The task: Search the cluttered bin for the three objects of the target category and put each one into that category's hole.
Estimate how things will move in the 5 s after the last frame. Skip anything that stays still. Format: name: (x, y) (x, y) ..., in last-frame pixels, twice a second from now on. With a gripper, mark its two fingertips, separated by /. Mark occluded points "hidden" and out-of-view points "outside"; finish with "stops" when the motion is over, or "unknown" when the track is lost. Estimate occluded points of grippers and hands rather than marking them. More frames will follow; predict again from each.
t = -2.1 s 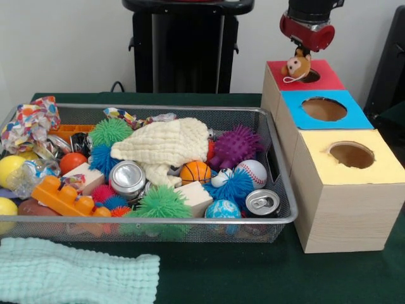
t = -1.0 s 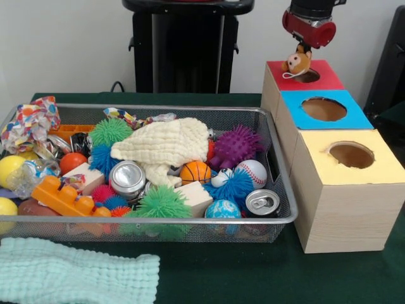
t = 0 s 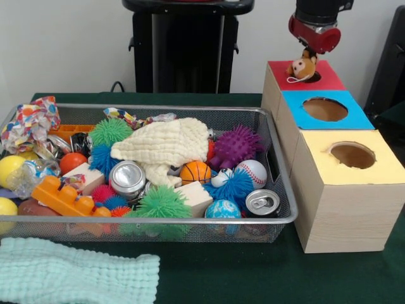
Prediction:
small brown plush monkey: (302, 67) (308, 75) (303, 80) hidden hidden hidden hidden hidden hidden hidden hidden
gripper: (302, 72)/(301, 71) (305, 83)/(304, 82) (301, 87)/(300, 87) (296, 98)/(293, 94) (297, 100)/(290, 92) (296, 100)/(288, 92) (295, 97)/(288, 88) (301, 82)/(293, 72) (304, 74)/(296, 63) (303, 75)/(295, 64) (303, 77)/(294, 67)

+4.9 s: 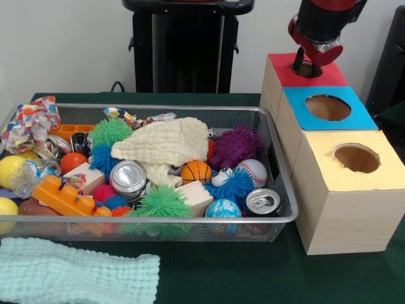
gripper: (303, 77)/(294, 67) (299, 74)/(297, 72) (296, 80)/(296, 80) (304, 73)/(304, 73) (308, 34)/(308, 34) (267, 80)/(267, 80) (235, 154)/(235, 154) (237, 176)/(237, 176) (222, 134)/(222, 134) (183, 95)/(183, 95) (186, 95)/(186, 95)

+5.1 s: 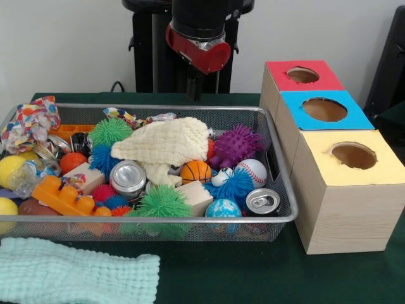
gripper: (190, 95)/(190, 95) (202, 97)/(202, 97) (193, 110)/(193, 110) (185, 128)/(185, 128) (186, 136)/(186, 136) (190, 138)/(190, 138) (202, 143)/(184, 135) (205, 144)/(186, 136) (215, 159)/(194, 153) (210, 171)/(189, 166) (208, 173)/(187, 168)

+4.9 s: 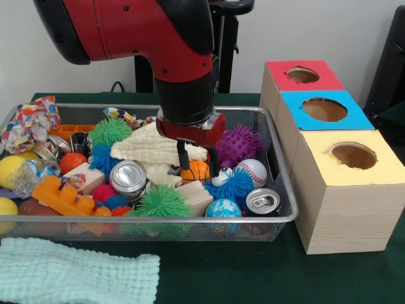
cream knitted cloth: (164, 148) (164, 148) (164, 148) (167, 150) (175, 153) (182, 156) (183, 155) (181, 154) (178, 152) stops
small orange basketball: (196, 174) (196, 174) (196, 174) (197, 174) (202, 174) (209, 174) (209, 173) (207, 173) stops
gripper: (210, 173)/(188, 168) (190, 158)/(168, 154) (161, 152)/(140, 148) (160, 160)/(140, 156) (179, 167)/(160, 164) (183, 168)/(183, 168) (183, 165)/(183, 165) (182, 162)/(182, 162) (177, 155)/(177, 155) stops

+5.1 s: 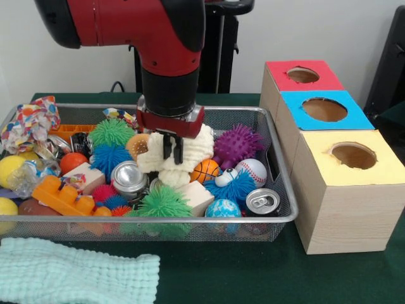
cream knitted cloth: (177, 154) (174, 154) (172, 153) (171, 155) (170, 156) (168, 159) (156, 156) (146, 149) (146, 141) (142, 157) (134, 166)
silver and black drink can: (130, 183) (129, 183) (128, 184) (126, 184) (121, 184) (117, 185) (119, 184) (123, 184) stops
gripper: (170, 161)/(170, 161) (158, 169)/(158, 169) (151, 168)/(151, 168) (147, 171)/(147, 171) (144, 182)/(144, 182) (142, 182)/(142, 182) (131, 169)/(131, 169) (111, 135)/(111, 135) (120, 119)/(120, 119) (113, 149)/(113, 149) (100, 164)/(100, 164)

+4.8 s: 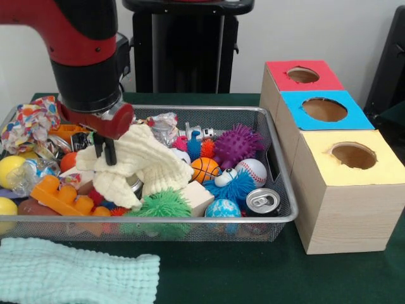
cream knitted cloth: (135, 165) (130, 167) (130, 167) (131, 166) (132, 166) (142, 163) (154, 158) stops
gripper: (104, 161)/(104, 161) (95, 165)/(95, 165) (95, 165)/(95, 165) (97, 164)/(97, 164) (97, 165)/(97, 165) (113, 160)/(113, 160) (136, 152)/(136, 152) (143, 145)/(143, 145) (143, 145)/(143, 145) (156, 147)/(134, 142) (145, 145)/(145, 145)

